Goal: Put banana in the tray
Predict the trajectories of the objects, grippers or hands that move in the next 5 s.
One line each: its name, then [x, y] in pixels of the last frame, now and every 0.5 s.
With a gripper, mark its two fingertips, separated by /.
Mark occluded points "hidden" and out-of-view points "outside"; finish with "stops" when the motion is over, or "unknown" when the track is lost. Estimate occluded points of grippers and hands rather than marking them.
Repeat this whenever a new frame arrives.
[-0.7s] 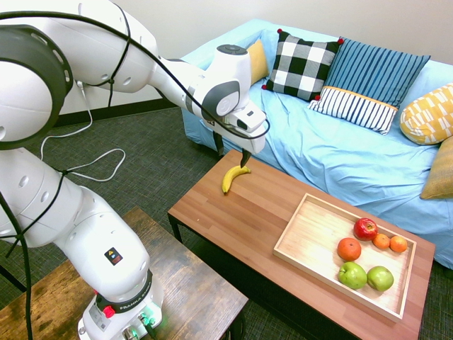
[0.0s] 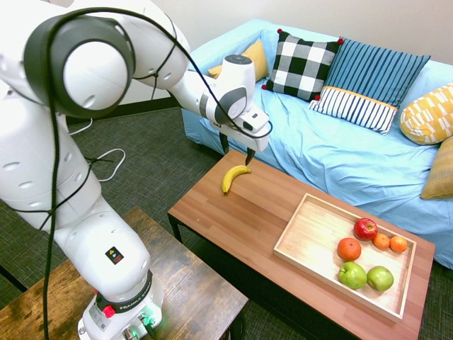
yellow banana: [234, 176] [234, 176] [234, 176] [234, 176] [233, 175] [233, 174] [242, 162] [273, 166] [301, 198] [309, 217] [311, 229]
gripper: [247, 162]/[229, 152] [237, 165]/[221, 155] [238, 174]/[223, 165] [239, 180]/[225, 171] [238, 181]/[225, 172] [235, 178]/[228, 174] [241, 164]/[236, 162] [278, 167]/[273, 164] [305, 197]/[301, 192] [311, 226]/[307, 220] [314, 231]/[310, 225]

